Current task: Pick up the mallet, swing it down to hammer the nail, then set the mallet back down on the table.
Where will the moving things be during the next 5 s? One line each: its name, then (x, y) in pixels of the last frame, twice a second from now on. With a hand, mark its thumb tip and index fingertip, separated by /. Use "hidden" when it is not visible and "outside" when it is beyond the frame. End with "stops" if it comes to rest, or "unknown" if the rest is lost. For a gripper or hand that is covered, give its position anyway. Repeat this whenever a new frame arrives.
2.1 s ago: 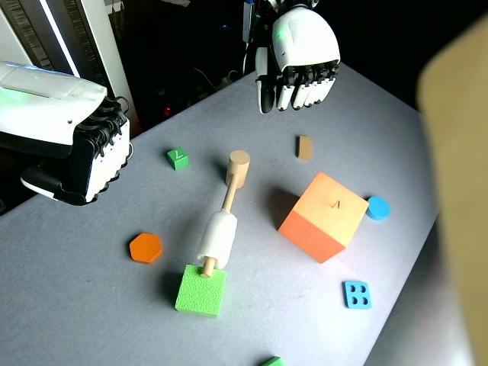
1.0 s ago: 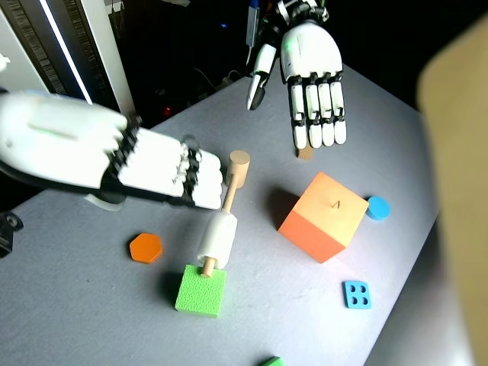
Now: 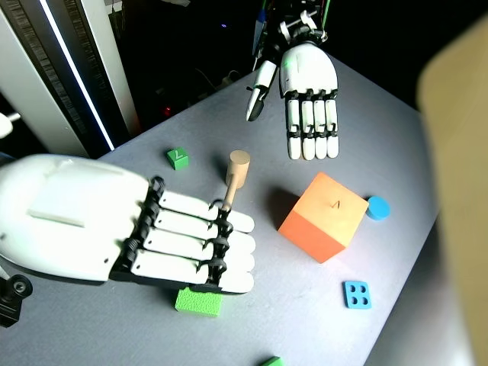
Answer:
wooden mallet with white grip: (223, 217) (223, 217) (223, 217) (223, 217) (223, 217) (224, 217) (224, 217) (213, 214) (195, 209) (177, 205) (213, 209)
left robot hand: (145, 217)/(252, 224) (164, 213)/(271, 178) (179, 210)/(246, 208) (198, 212)/(258, 213) (217, 214)/(270, 218) (224, 218)/(274, 224) (222, 218)/(258, 227) (212, 212)/(235, 222) (197, 204)/(213, 214) (182, 196)/(191, 206) (220, 199)/(230, 211)
right robot hand: (250, 120)/(294, 158) (253, 130)/(299, 169) (258, 139)/(303, 178) (262, 145)/(309, 184) (265, 151)/(315, 189) stops

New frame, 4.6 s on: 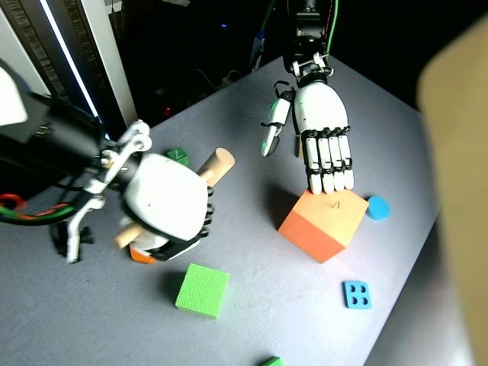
wooden mallet with white grip: (173, 204) (223, 210) (272, 217) (299, 225) (291, 235) (273, 236) (231, 212) (193, 187) (211, 186) (219, 199) (223, 208)
left robot hand: (179, 194)/(187, 204) (230, 200)/(240, 213) (281, 206)/(294, 221) (307, 213)/(319, 227) (298, 223)/(310, 237) (280, 225)/(292, 238) (238, 204)/(253, 213) (200, 182)/(218, 191) (217, 184)/(231, 193) (223, 195)/(237, 203) (223, 196)/(249, 204)
right robot hand: (265, 155)/(316, 192) (265, 155)/(316, 192) (265, 155)/(316, 192) (265, 155)/(316, 192) (265, 155)/(316, 192) (265, 155)/(316, 192) (266, 155)/(316, 193) (270, 153)/(322, 191) (275, 144)/(327, 185) (265, 129)/(315, 174) (258, 120)/(309, 166)

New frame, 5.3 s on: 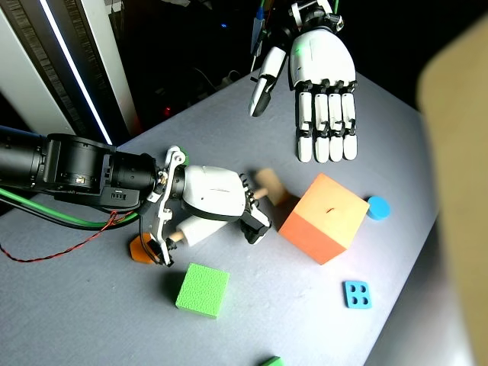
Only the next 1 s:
left robot hand: (223, 197)/(256, 204) (210, 191)/(256, 194) (179, 179)/(236, 185)

